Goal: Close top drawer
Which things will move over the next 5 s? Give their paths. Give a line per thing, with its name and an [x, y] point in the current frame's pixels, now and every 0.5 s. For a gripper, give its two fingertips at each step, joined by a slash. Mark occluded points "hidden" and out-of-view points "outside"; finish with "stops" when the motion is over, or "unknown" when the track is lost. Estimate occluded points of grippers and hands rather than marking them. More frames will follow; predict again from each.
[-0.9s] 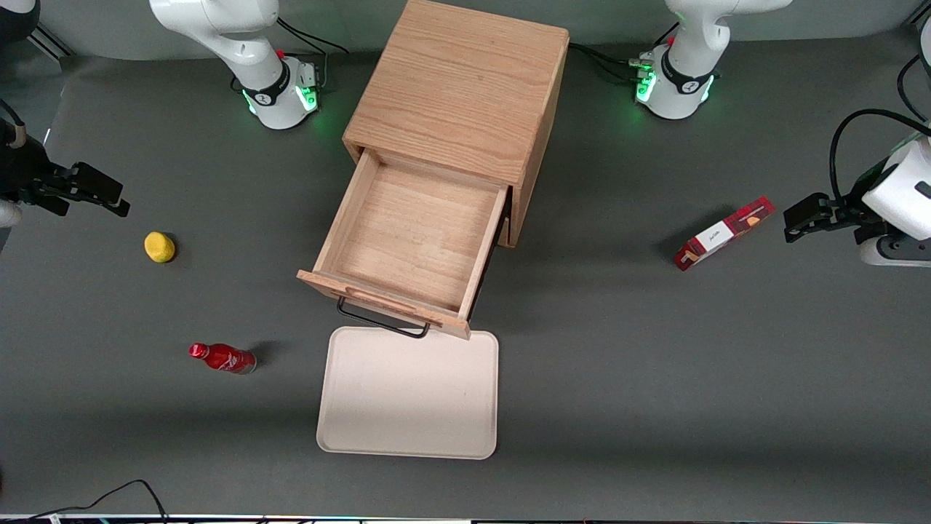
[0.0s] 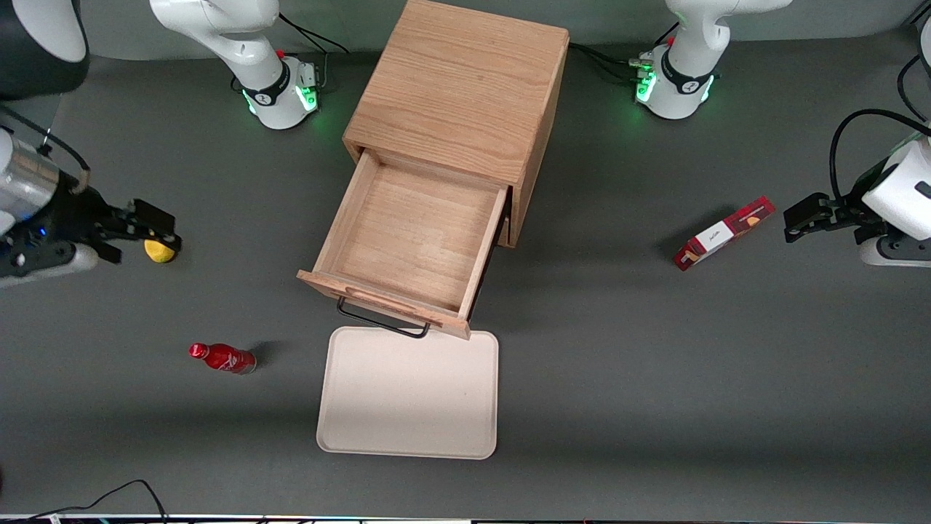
wooden top drawer: [409, 240] [409, 240] [409, 240] [409, 240] [409, 240] [409, 240] [409, 238] [411, 233] [415, 222] [421, 206] [427, 189]
gripper: [123, 258]/[178, 246] [205, 343]/[254, 319] [295, 363]/[337, 333] [339, 364]/[371, 325] [354, 359]/[382, 318] [356, 356]/[382, 315] [354, 355]/[380, 315] [355, 353]/[380, 313] [365, 346]/[389, 306] [376, 326]/[399, 286] [380, 308]/[402, 268]

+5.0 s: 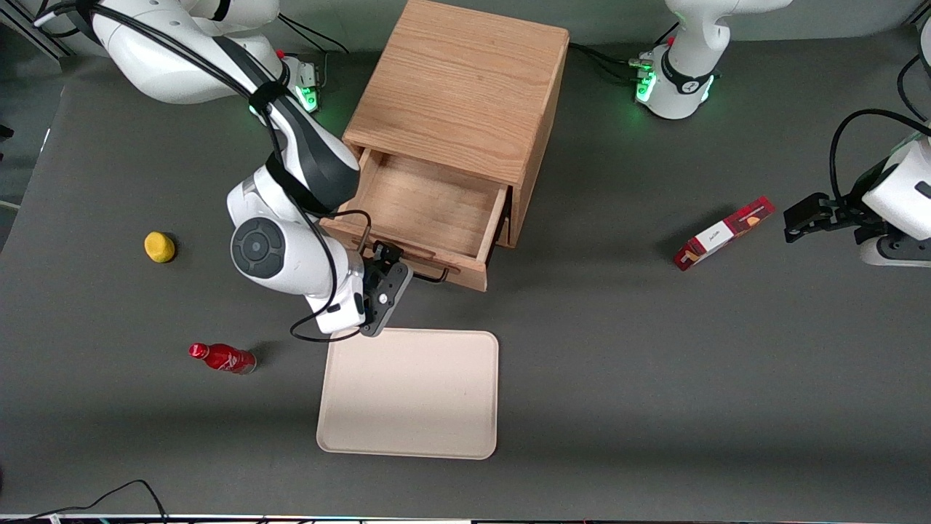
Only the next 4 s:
wooden top drawer: [426, 191] [434, 167] [441, 147] [448, 129] stops
gripper: [379, 310]/[402, 269] [391, 285]/[412, 244] [402, 262]/[422, 222] [414, 245]/[433, 205] [416, 238]/[436, 197] [415, 234]/[434, 194] [409, 222]/[430, 179] [379, 235]/[408, 192] [268, 249]/[314, 219]

